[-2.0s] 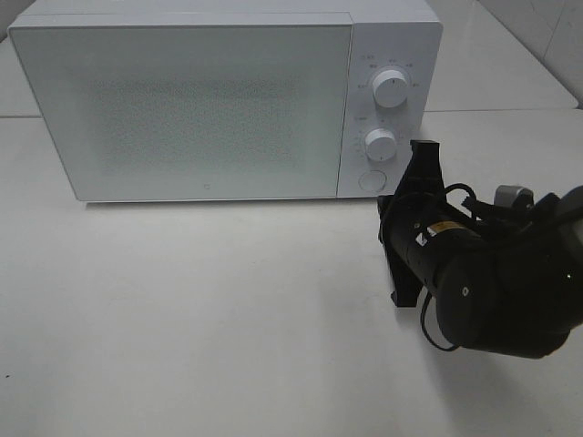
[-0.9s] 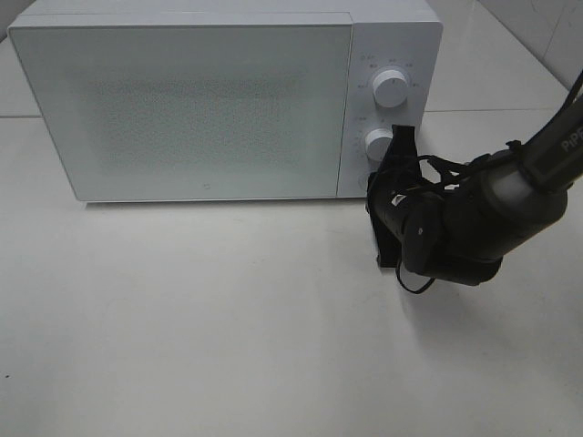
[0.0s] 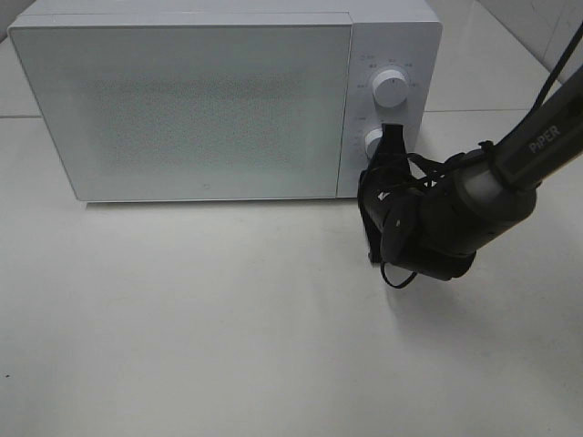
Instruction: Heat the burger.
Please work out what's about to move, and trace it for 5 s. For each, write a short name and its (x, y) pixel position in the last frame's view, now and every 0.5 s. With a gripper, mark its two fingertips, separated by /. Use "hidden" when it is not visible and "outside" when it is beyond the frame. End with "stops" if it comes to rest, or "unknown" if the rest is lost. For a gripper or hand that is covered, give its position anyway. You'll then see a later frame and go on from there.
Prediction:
white microwave door: (191, 113) (177, 152) (146, 174) (114, 197) (102, 206) stops
black robot gripper: (368, 179)/(373, 179) (365, 180)/(371, 180) (366, 179)/(372, 179) (367, 178)/(372, 178) (370, 177)/(375, 177) (389, 187)/(394, 187) (378, 199)/(383, 195) (348, 211)/(353, 200) (333, 231)/(335, 215) (374, 264)/(367, 249) (395, 241)/(392, 220)

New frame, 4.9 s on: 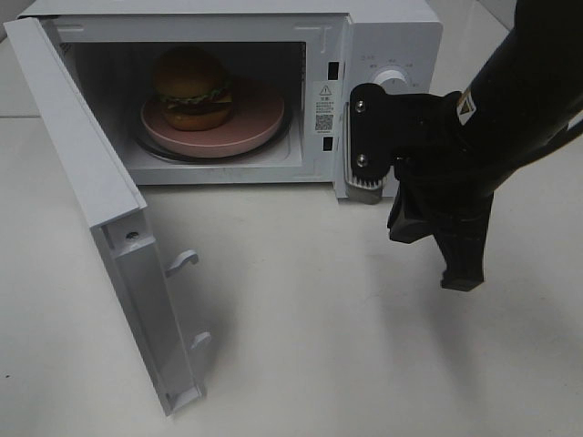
black robot gripper: (394, 239)/(390, 224) (400, 252)/(402, 206) (370, 234)/(373, 183) (331, 208)/(333, 158) (310, 196)/(312, 149) (289, 183)/(291, 139) (270, 177)/(272, 133) (254, 175)/(255, 131) (246, 170)/(247, 128) (244, 163)/(244, 131) (242, 156)/(242, 134)

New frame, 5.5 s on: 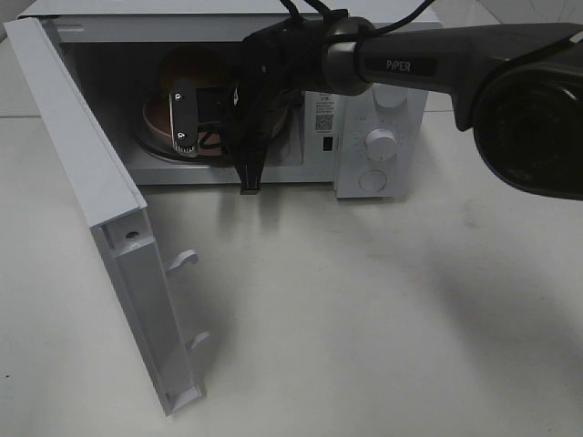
pink plate: (215, 117) (219, 120) (223, 123) (225, 127) (223, 135) (220, 139) (234, 145) (259, 154) (285, 164) (309, 156) (332, 145)
burger: (195, 88) (201, 90) (208, 92) (210, 97) (206, 104) (200, 105) (213, 108) (238, 114) (263, 121) (284, 111) (304, 98)
black robot gripper: (240, 148)/(240, 137) (244, 152)/(244, 141) (247, 155)/(247, 145) (252, 160)/(252, 150) (257, 168)/(257, 158) (266, 173)/(266, 162) (285, 181)/(284, 170) (310, 193)/(308, 181) (334, 204)/(331, 192) (361, 203)/(357, 189) (389, 199)/(385, 184)

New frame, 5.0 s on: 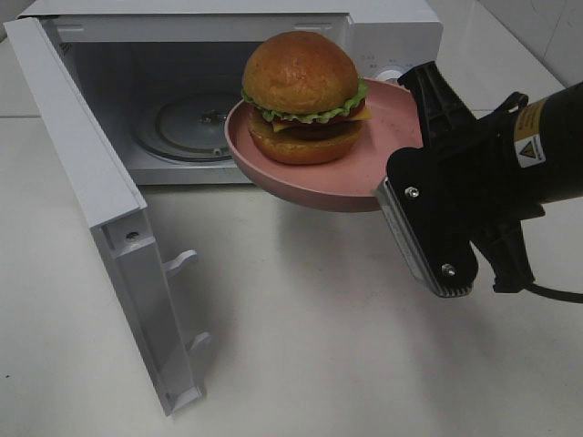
pink plate: (332, 145) (377, 165) (432, 169) (502, 171) (541, 172) (580, 173) hidden hidden hidden hidden hidden
burger: (304, 98) (346, 115) (394, 112) (463, 113) (521, 116) (579, 118) hidden hidden hidden hidden hidden
black robot gripper: (389, 199)/(385, 184) (437, 236)/(427, 217) (487, 247)/(476, 225) (545, 248)/(537, 224) outside outside outside outside outside outside outside

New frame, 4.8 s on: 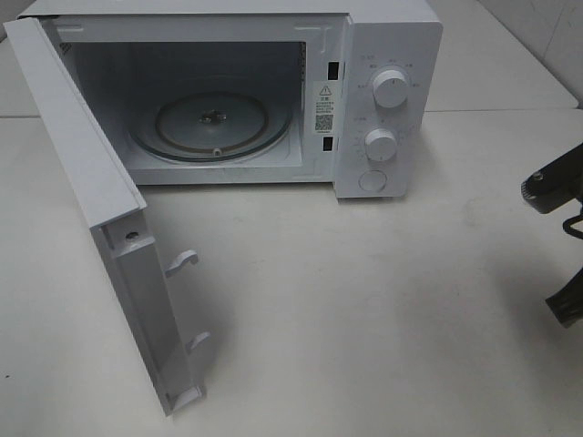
black robot gripper: outside outside (579, 334)/(578, 320) (563, 340)/(565, 328) (554, 339)/(561, 326) (546, 336)/(567, 318) (538, 331)/(571, 308) (533, 343)/(572, 309) (553, 344)/(581, 310) outside outside

